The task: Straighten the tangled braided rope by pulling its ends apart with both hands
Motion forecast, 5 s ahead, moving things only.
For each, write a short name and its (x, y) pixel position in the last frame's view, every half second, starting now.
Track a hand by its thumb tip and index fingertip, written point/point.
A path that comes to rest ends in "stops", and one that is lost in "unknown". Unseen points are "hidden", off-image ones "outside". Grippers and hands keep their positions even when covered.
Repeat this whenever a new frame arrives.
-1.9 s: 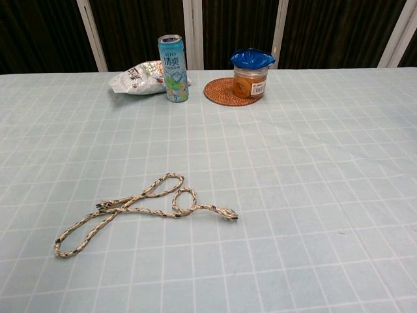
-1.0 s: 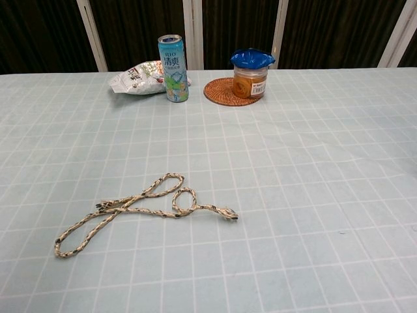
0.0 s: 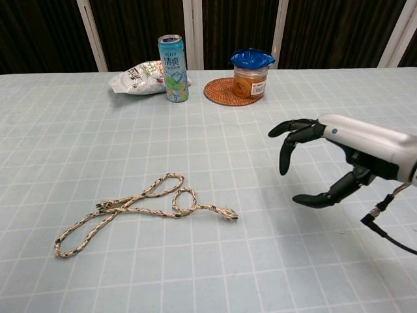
braided rope: (141, 210) (141, 210) (141, 210) (141, 210) (141, 210) (141, 210) (141, 210) (144, 209) (157, 206) (162, 206) (166, 206)
left robot hand: outside outside outside outside outside outside outside outside outside (0, 175)/(18, 140) (65, 182)/(78, 155)
right robot hand: (294, 198)/(283, 173) (249, 210)/(242, 188) (227, 213)/(225, 197) (222, 215)/(221, 202) (220, 215)/(220, 203) (221, 216)/(221, 204) (221, 215)/(220, 207) (231, 206)/(231, 200) (272, 178)/(271, 173) (284, 179)/(284, 174) (291, 178)/(291, 172)

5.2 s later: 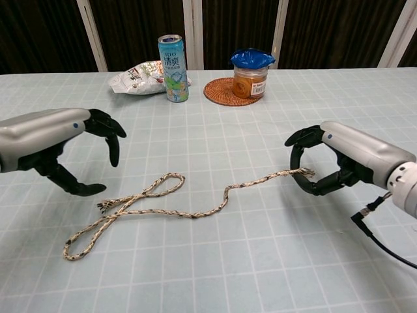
braided rope: (167, 205) (174, 205) (175, 205) (176, 205) (179, 205) (180, 204) (182, 205) (183, 203) (187, 196) (198, 174) (205, 152)
left robot hand: (104, 187)/(115, 165) (125, 208)/(133, 187) (106, 203)/(113, 184) (114, 210)/(120, 192) (120, 211)/(123, 195) (118, 205)/(121, 193) (123, 202)/(125, 194) (119, 195)/(119, 190) (94, 174)/(94, 168) (43, 132)/(42, 126) outside
right robot hand: (295, 175)/(295, 169) (299, 170)/(299, 165) (300, 171)/(300, 166) (301, 172)/(301, 167) (305, 172)/(305, 166) (307, 172)/(307, 167) (308, 173)/(308, 167) (312, 170)/(312, 165) (329, 159)/(329, 154) (372, 138)/(372, 133) outside

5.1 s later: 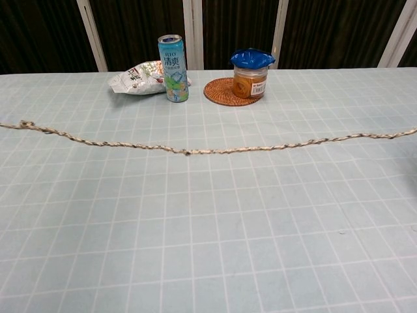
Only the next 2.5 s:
braided rope: (206, 149) (207, 152) (208, 176) (208, 189) (208, 193) (208, 193)

